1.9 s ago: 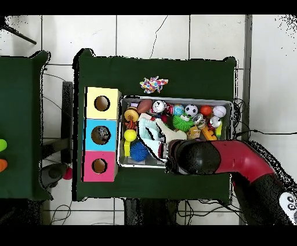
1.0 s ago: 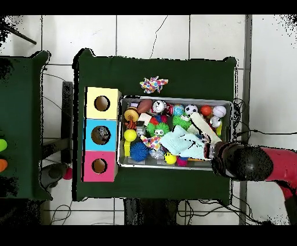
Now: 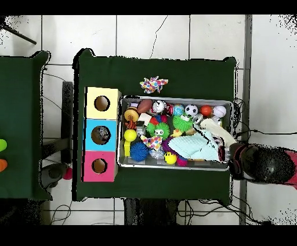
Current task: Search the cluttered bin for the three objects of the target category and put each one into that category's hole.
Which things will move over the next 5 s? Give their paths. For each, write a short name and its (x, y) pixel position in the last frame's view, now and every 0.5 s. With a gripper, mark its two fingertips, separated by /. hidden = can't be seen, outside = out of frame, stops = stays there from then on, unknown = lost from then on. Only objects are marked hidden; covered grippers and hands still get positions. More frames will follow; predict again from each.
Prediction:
gripper: (225, 148)/(225, 148) (223, 147)/(223, 147) (220, 146)/(221, 146) (214, 144)/(223, 144) (204, 144)/(214, 144) (185, 137)/(194, 137) (159, 135)/(168, 133) (152, 142)/(161, 140) (159, 152)/(168, 150) (163, 151)/(171, 149) (162, 148)/(170, 148)

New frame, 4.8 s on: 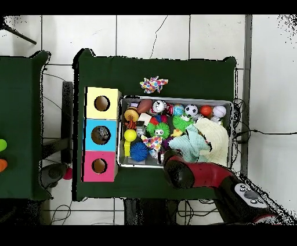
crumpled polka-dot paper: (152, 142) (149, 141) (144, 141) (150, 145) (155, 146) (155, 146) (155, 148) (155, 150) (155, 149) (154, 148) (152, 147)
gripper: (163, 149)/(171, 148) (160, 147)/(168, 147) (148, 146)/(156, 147) (141, 154)/(149, 152) (147, 158)/(154, 155) (159, 155)/(167, 151) (164, 153)/(171, 149) (166, 152)/(173, 148) (165, 151)/(173, 148) (162, 151)/(170, 148) (157, 152)/(165, 149)

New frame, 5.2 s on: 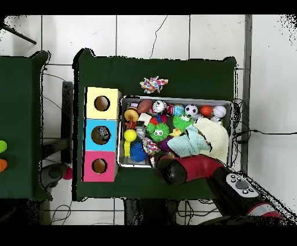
gripper: (151, 155)/(159, 152) (147, 157)/(154, 154) (149, 154)/(156, 149) (152, 153)/(158, 149) (165, 150)/(165, 150) (167, 152)/(167, 152) (164, 158)/(164, 158) (156, 161)/(156, 161) (147, 157)/(156, 155) (144, 143)/(153, 141) (147, 142)/(156, 140)

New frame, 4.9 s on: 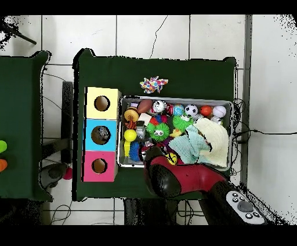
gripper: (145, 141)/(154, 139) (150, 146)/(159, 143) (156, 145)/(164, 142) (161, 146)/(169, 142) (162, 151)/(169, 148) (158, 149)/(166, 146) (157, 148)/(165, 146) (155, 148)/(155, 148) (153, 149)/(153, 149) (157, 142)/(157, 142) (157, 140)/(164, 138)

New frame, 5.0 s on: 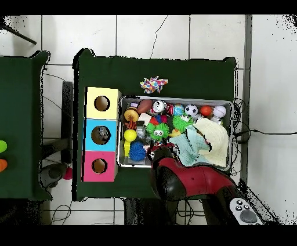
crumpled polka-dot paper: (154, 149) (154, 149) (154, 150) (152, 149) (152, 149) (150, 148) (154, 145) (165, 144) (180, 137) (189, 126) (186, 124)
gripper: (157, 140)/(164, 138) (156, 142)/(165, 140) (157, 155)/(165, 154) (152, 154)/(161, 153) (151, 153)/(158, 153) (150, 154)/(150, 154) (152, 150)/(152, 150) (167, 150)/(167, 150) (183, 143)/(183, 143) (194, 133)/(194, 133) (193, 129)/(203, 128)

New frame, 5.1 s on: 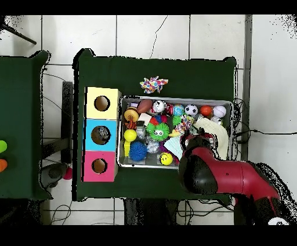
yellow smiley ball: (166, 159) (166, 159) (166, 159) hidden (166, 159) (171, 158) (174, 158) (176, 158) hidden hidden hidden
gripper: (193, 129)/(204, 127) (189, 127)/(200, 127) (169, 134)/(179, 134) (148, 146)/(157, 145) (148, 158)/(156, 157) (157, 162)/(165, 160) (162, 160)/(170, 158) (162, 154)/(170, 152) (168, 149)/(176, 148) (164, 147)/(173, 147) (160, 147)/(168, 147)

